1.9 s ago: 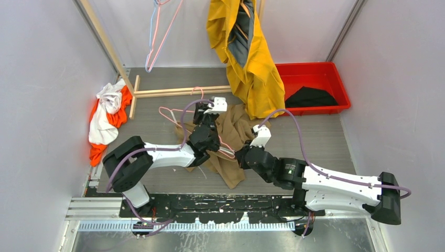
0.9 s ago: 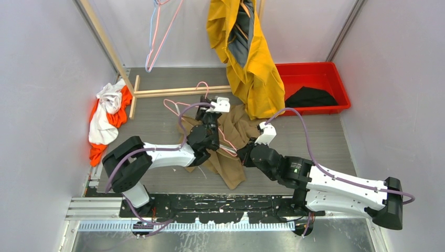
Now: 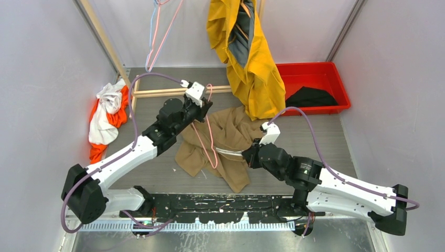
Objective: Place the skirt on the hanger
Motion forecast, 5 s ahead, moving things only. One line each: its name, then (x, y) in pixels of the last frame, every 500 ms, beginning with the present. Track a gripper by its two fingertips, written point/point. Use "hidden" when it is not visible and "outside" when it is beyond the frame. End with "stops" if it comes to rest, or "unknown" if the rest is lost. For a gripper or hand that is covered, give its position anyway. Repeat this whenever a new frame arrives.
pink wire hanger: (204, 126) (205, 125) (208, 128) (205, 126) (204, 128) (203, 130) (200, 128) (199, 125) (200, 124) (197, 125) (194, 125)
robot's left gripper: (210, 101)/(211, 102) (211, 104)/(212, 105) (214, 106)/(216, 107) (212, 105)/(213, 106) (209, 102)/(210, 103) (204, 103)/(205, 104) (201, 102)/(202, 103) (199, 100)/(200, 101) (199, 101)/(200, 102) (195, 103)/(196, 103) (192, 102)/(193, 103)
robot's right gripper: (243, 153)/(243, 153) (240, 153)/(240, 153) (240, 153)/(240, 153) (241, 153)/(241, 153) (240, 154)/(240, 154) (239, 152)/(240, 152) (234, 148)/(234, 148) (233, 142)/(233, 142) (239, 143)/(239, 143) (239, 141)/(239, 141) (233, 138)/(234, 138)

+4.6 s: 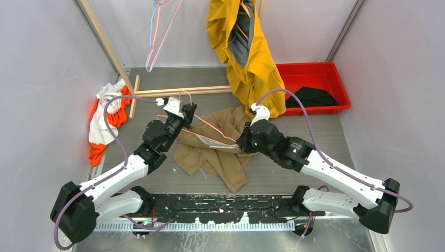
robot's left gripper: (194, 103)/(195, 104) (191, 102)/(192, 103) (189, 102)/(190, 102) (189, 101)/(190, 101) (186, 101)/(187, 101) (185, 101)/(186, 101) (180, 103)/(181, 103) (176, 101)/(177, 102) stops
robot's right gripper: (238, 141)/(238, 141) (232, 138)/(233, 138) (230, 136)/(230, 136) (226, 134)/(226, 134) (232, 134)/(233, 134) (234, 134)/(234, 134) (236, 133)/(236, 133) (237, 132)/(237, 132) (236, 133)/(236, 133) (232, 136)/(232, 136) (231, 136)/(231, 136)

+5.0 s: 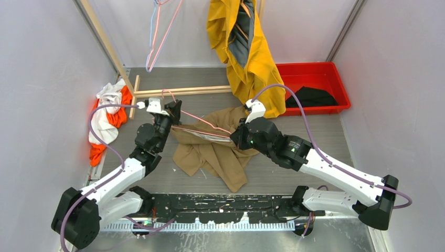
robot's right gripper: (231, 136)/(231, 136) (232, 134)/(232, 134) (233, 132)/(233, 132) (231, 130)/(232, 130) (226, 131)/(226, 131) (222, 130)/(222, 130) (222, 128)/(222, 128) (223, 125)/(223, 125) (230, 119)/(231, 119) (230, 120)/(230, 120) (219, 125)/(219, 125)

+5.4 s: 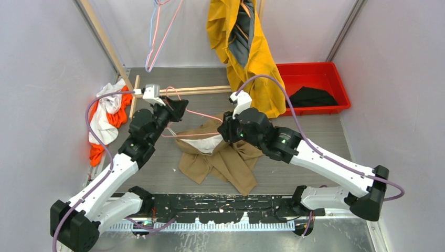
brown skirt: (222, 151) (218, 149) (215, 147) (213, 147) (213, 150) (215, 152) (215, 152) (215, 151) (217, 139) (214, 114) (210, 94)
pink wire hanger: (195, 123) (194, 115) (193, 107) (194, 105) (197, 108) (201, 107) (204, 105) (207, 104) (216, 83) (214, 57) (209, 39)
robot's left gripper: (186, 100)/(186, 100) (189, 91)/(190, 91) (193, 81)/(194, 82) (195, 82)/(196, 82) (199, 84)/(200, 85) (203, 84)/(204, 85) (207, 80)/(208, 81) (202, 74)/(205, 76) (159, 69)/(167, 70) (151, 88)/(159, 89) (154, 93)/(162, 93)
robot's right gripper: (218, 129)/(224, 127) (217, 122)/(227, 114) (203, 114)/(216, 105) (203, 103)/(214, 90) (204, 97)/(212, 83) (201, 101)/(205, 87) (195, 96)/(199, 90) (196, 91)/(197, 91) (207, 71)/(208, 71) (209, 26)/(209, 26) (203, 16)/(203, 16)

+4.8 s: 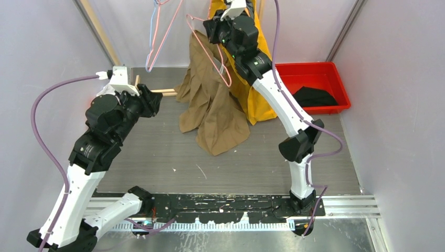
brown skirt: (211, 97) (207, 90) (202, 82) (199, 79) (197, 75) (194, 72) (193, 72) (196, 70) (199, 69) stops
pink wire hanger: (211, 42) (205, 37) (199, 33) (195, 33) (193, 31) (190, 29) (188, 29) (193, 26) (196, 25) (199, 24) (197, 29)
blue wire hanger: (158, 31) (158, 32) (157, 32) (161, 32) (167, 32) (169, 32) (163, 33) (160, 33) (157, 31) (154, 29) (158, 32)
robot's left gripper: (153, 92)/(162, 93) (156, 93)/(164, 93) (159, 94)/(166, 95) (160, 97)/(167, 98) (159, 96)/(166, 97) (157, 96)/(163, 97) (154, 97)/(161, 98) (156, 95)/(162, 96) (159, 94)/(164, 96) (160, 96)/(166, 97) (162, 97)/(167, 99)
robot's right gripper: (204, 22)/(204, 22) (201, 13)/(202, 13) (200, 9)/(200, 9) (198, 11)/(198, 11) (197, 5)/(198, 6) (193, 3)/(193, 3) (196, 5)/(197, 6) outside/(204, 0) outside (208, 0)/(208, 0) (193, 7)/(198, 9)

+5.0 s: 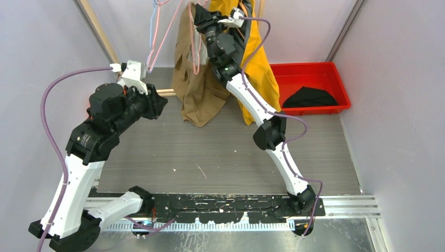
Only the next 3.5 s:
blue wire hanger: (158, 32) (163, 32) (168, 31) (172, 31) (171, 31) (167, 32) (164, 32) (161, 33)
robot's left gripper: (162, 97)/(167, 99) (159, 97)/(165, 98) (147, 95)/(173, 98) (157, 113)/(179, 114) (138, 123)/(158, 119) (143, 126)/(161, 123) (145, 128)/(164, 126) (149, 125)/(167, 124)
robot's right gripper: (194, 6)/(198, 8) (181, 19)/(197, 25) (200, 32)/(219, 30) (267, 90)/(288, 92) (295, 124)/(313, 134) (298, 123)/(315, 133) (291, 122)/(309, 129) (289, 119)/(307, 126)

